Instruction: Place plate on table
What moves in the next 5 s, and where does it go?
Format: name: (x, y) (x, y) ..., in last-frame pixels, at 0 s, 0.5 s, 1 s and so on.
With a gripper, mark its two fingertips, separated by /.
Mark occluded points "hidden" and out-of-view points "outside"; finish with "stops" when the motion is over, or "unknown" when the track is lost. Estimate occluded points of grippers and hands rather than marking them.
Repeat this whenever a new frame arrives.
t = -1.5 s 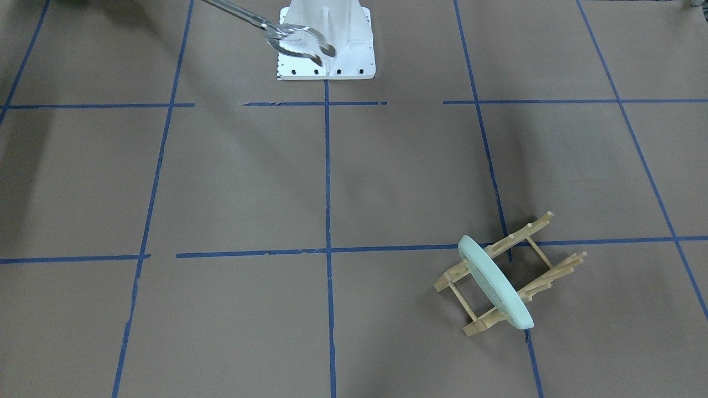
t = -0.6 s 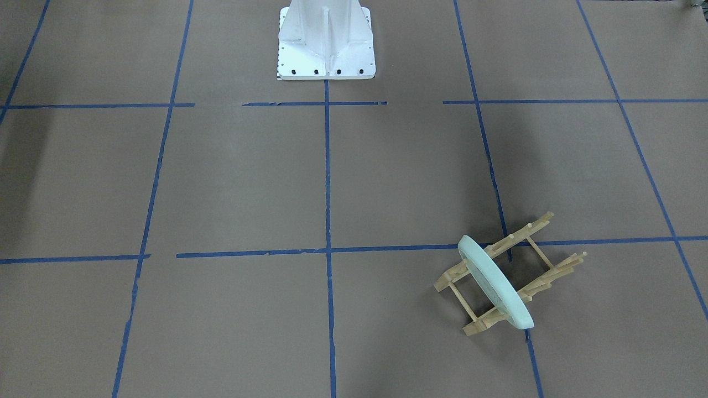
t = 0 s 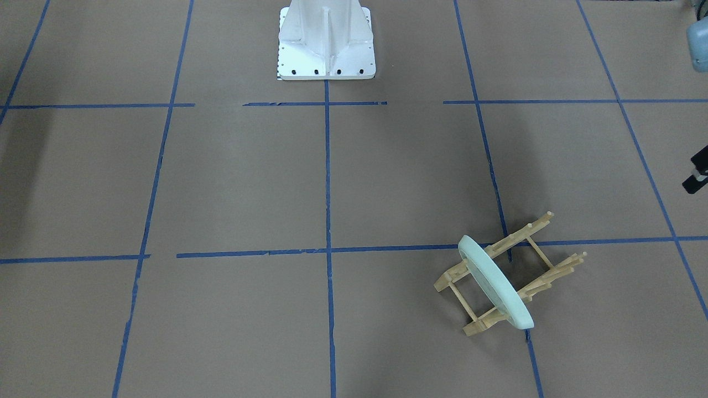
pale green plate: (496, 282) (496, 282) (496, 282) (496, 282) (496, 282) (496, 281) (497, 281) (495, 274) (494, 269) (497, 261) (514, 245)
wooden dish rack: (508, 274) (508, 274) (508, 274) (508, 274) (508, 274) (508, 274) (508, 274) (506, 268) (503, 263) stops
robot's left gripper: outside/(692, 188) (639, 225)/(603, 219) (578, 247)/(559, 253) (524, 257)/(512, 265) (502, 260)/(489, 267) (493, 265)/(483, 270) (488, 268)/(484, 270) (486, 266)/(485, 267) (487, 264)/(487, 264) (490, 255)/(489, 255) (496, 240)/(496, 240)

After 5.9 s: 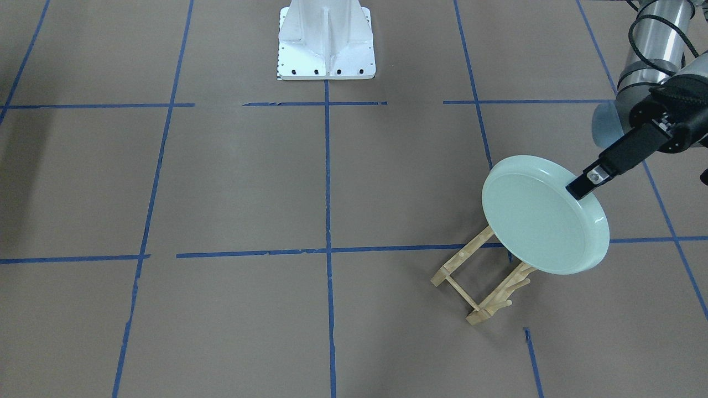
pale green plate: (545, 214) (494, 170) (445, 130) (417, 142) (417, 158) (417, 172) (416, 181) stops
robot's left gripper: (570, 196)/(571, 195) (531, 131)/(531, 130) (424, 108)/(423, 107) (375, 130)/(374, 130) (377, 155)/(376, 155) (380, 165)/(379, 165) (388, 169)/(371, 168) (392, 161)/(354, 158) (438, 175)/(390, 172) (584, 198)/(524, 190) outside/(707, 175)

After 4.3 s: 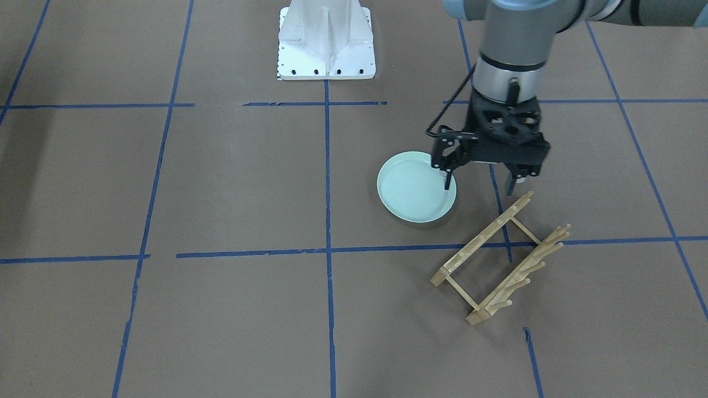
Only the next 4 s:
robot's left gripper: (504, 191)/(448, 185) (691, 194)/(630, 184) outside outside outside outside outside stops

